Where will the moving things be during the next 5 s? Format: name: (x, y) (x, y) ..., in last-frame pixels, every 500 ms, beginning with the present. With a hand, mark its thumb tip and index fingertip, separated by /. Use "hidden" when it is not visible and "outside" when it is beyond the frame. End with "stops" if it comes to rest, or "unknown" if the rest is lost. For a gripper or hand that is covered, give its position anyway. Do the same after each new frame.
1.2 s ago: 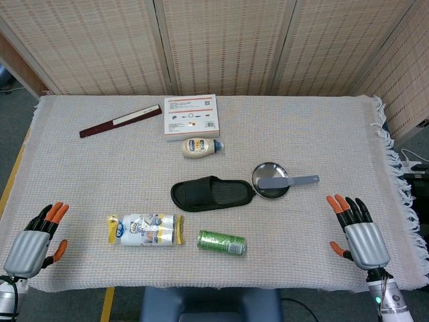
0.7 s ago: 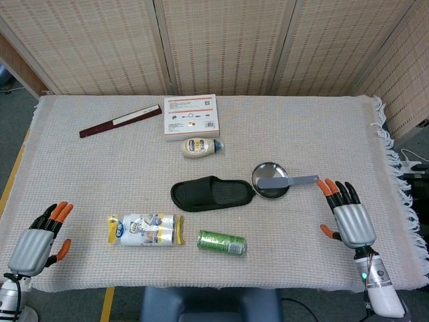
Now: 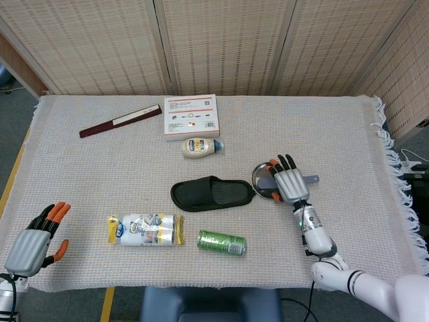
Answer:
grey shoe brush: (286, 182) (287, 183) (287, 184) (282, 182) (267, 181) (255, 182) (247, 183) (244, 184) (239, 186) (240, 187) (244, 185)
left robot hand: (66, 240)/(69, 205) (66, 240)/(68, 204) (66, 240)/(68, 204) (66, 240)/(69, 205) (63, 238)/(70, 205) (64, 238)/(71, 205) (62, 237)/(70, 205) (60, 236)/(68, 204) stops
right robot hand: (273, 194)/(265, 167) (271, 193)/(266, 175) (270, 193)/(265, 175) (267, 190)/(263, 173) (249, 190)/(241, 173) (231, 194)/(225, 181) (222, 198)/(216, 185) (220, 199)/(214, 187) (215, 201)/(209, 189) (215, 201)/(208, 189) (219, 199)/(213, 187)

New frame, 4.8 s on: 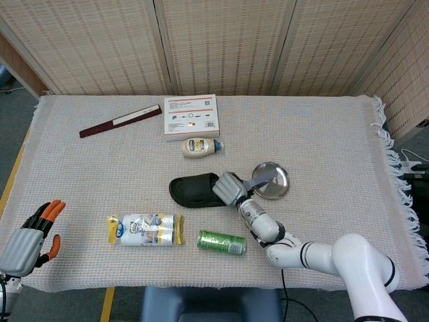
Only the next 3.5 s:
grey shoe brush: (247, 184) (237, 187) (248, 180) (291, 179) (292, 183) (287, 178) (286, 174) (286, 174)
right robot hand: (223, 198)/(217, 186) (212, 201)/(206, 188) (225, 192)/(219, 179) (267, 187)/(261, 174) (269, 188)/(262, 173) (263, 183)/(255, 163) (272, 188)/(266, 167) (323, 218)/(322, 181)

